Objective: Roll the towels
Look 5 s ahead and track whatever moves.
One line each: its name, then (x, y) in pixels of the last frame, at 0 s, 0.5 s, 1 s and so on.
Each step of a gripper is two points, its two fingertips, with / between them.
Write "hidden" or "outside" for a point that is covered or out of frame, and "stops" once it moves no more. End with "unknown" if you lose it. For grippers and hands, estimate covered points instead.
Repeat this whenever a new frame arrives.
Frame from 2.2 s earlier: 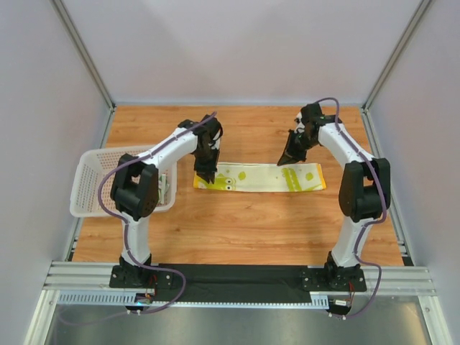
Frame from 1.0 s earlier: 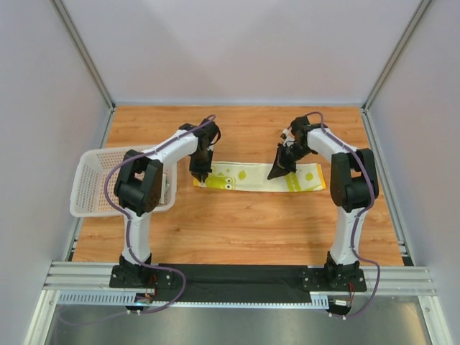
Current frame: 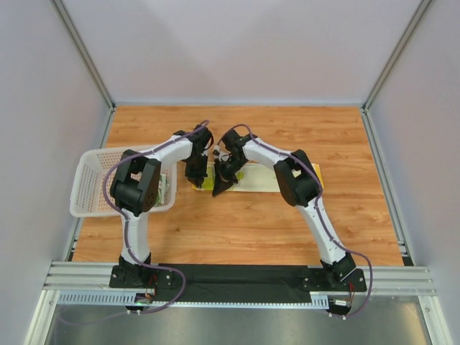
white and green patterned towel: (257, 178) (255, 178) (253, 178) (252, 178) (251, 178) (249, 178) (249, 178) (249, 178) (249, 178) (257, 179) (272, 181)
robot's right gripper: (215, 195)/(215, 195) (227, 191)/(227, 191) (263, 190)/(263, 190) (294, 190)/(294, 190) (324, 196)/(324, 196) (314, 187)/(320, 194) (312, 183)/(318, 190) (310, 183)/(316, 190) (312, 187)/(314, 189) (322, 189)/(322, 189) (338, 186)/(338, 186)

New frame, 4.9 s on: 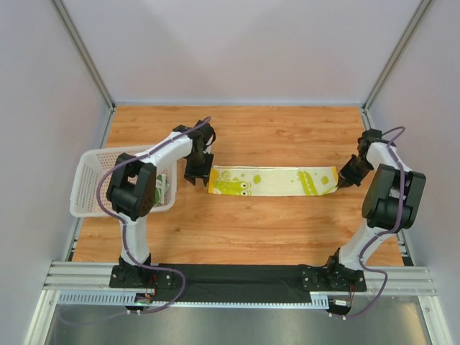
white and green patterned towel: (273, 181) (264, 180) (253, 180) (247, 180) stops
robot's left gripper: (196, 184)/(206, 185) (194, 172)/(206, 172) (184, 174)/(196, 172) (177, 179)/(190, 178) (173, 181)/(186, 179) (171, 181)/(184, 180) (171, 182)/(184, 181) (172, 182)/(184, 180) (192, 174)/(204, 173) (210, 178)/(221, 179) (216, 181)/(226, 181)
robot's right gripper: (338, 187)/(338, 187) (313, 160)/(313, 160) (270, 158)/(270, 158) (247, 164)/(247, 164) (235, 170)/(235, 170) (228, 176)/(228, 176) (222, 188)/(226, 187) (214, 181)/(230, 176) (262, 181)/(276, 182) (270, 187)/(282, 189) (273, 193)/(282, 194)

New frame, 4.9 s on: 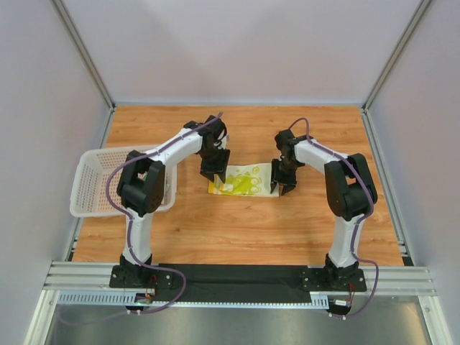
white and green patterned towel: (244, 180) (244, 180) (244, 180) (243, 180) (242, 180) (242, 180) (243, 181) (247, 183) (248, 185) (248, 185) (249, 188)
robot's left gripper: (215, 181)/(225, 182) (220, 182)/(227, 183) (224, 182)/(224, 182) (215, 183)/(217, 183) (206, 172)/(215, 173) (228, 182)/(232, 182) (220, 195)/(223, 195) (214, 194)/(217, 194) (220, 170)/(224, 171) (222, 181)/(226, 181) (220, 184)/(223, 184)
robot's right gripper: (272, 192)/(282, 194) (273, 193)/(282, 194) (273, 193)/(282, 194) (273, 193)/(282, 194) (273, 190)/(283, 191) (260, 180)/(260, 180) (259, 196)/(259, 196) (261, 200)/(262, 200) (254, 167)/(254, 167) (274, 178)/(274, 178) (279, 187)/(279, 187)

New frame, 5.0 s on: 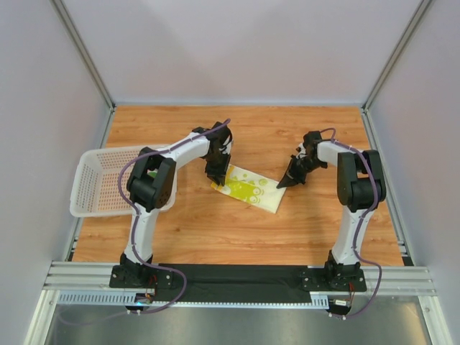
white and green patterned towel: (249, 188) (249, 190) (239, 187) (239, 187) (239, 187) (239, 187) (239, 187) (239, 184) stops
robot's left gripper: (220, 184)/(223, 184) (219, 183)/(223, 184) (205, 174)/(213, 176) (239, 178)/(246, 183) (261, 208)/(265, 213) (256, 211)/(262, 217) (257, 213)/(259, 215) (250, 210)/(250, 210) (251, 205)/(251, 205) stops
robot's right gripper: (279, 187)/(279, 187) (283, 195)/(283, 195) (291, 197)/(292, 198) (291, 183)/(293, 184) (310, 185)/(317, 190) (310, 188)/(317, 194) (309, 188)/(316, 193) (285, 189)/(293, 196) (264, 189)/(272, 197) (261, 190)/(269, 197) (266, 189)/(266, 190)

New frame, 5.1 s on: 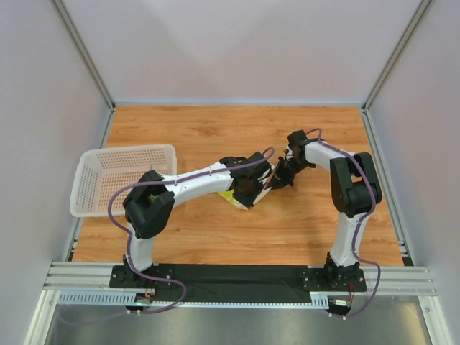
robot's left gripper: (250, 207)/(250, 207) (252, 212)/(252, 212) (248, 211)/(248, 211) (240, 211)/(240, 211) (233, 208)/(233, 208) (235, 208)/(235, 208) (245, 206)/(245, 206) (250, 206)/(250, 206) (251, 206)/(251, 206) (245, 207)/(260, 213) (258, 206)/(272, 217)
robot's right gripper: (267, 190)/(267, 190) (272, 188)/(278, 191) (279, 182)/(287, 185) (276, 178)/(283, 181) (265, 187)/(268, 188) (261, 187)/(281, 197) (261, 198)/(282, 209) (260, 193)/(277, 202) (268, 201)/(271, 202) (269, 193)/(269, 193) (269, 193)/(269, 193)

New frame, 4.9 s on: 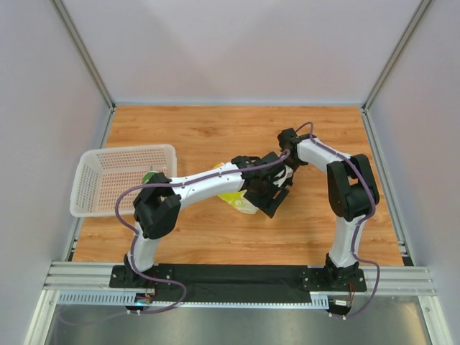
white and green patterned towel: (241, 188) (241, 188) (242, 190) (242, 190) (240, 190) (240, 193) (239, 195) (235, 194) stops
robot's left gripper: (258, 205)/(272, 216) (255, 199)/(269, 210) (261, 210)/(264, 213) (259, 211)/(263, 214) (257, 214)/(258, 215) (255, 215)/(255, 215) (249, 220)/(249, 220) (244, 217)/(244, 217) stops
robot's right gripper: (269, 193)/(269, 193) (269, 193)/(269, 193) (271, 194)/(271, 194) (270, 195)/(270, 195) (270, 194)/(270, 194) (269, 194)/(269, 194) (276, 180)/(279, 181) (267, 180)/(268, 180) (253, 196)/(253, 196) (253, 199)/(253, 199) (254, 204)/(254, 204)

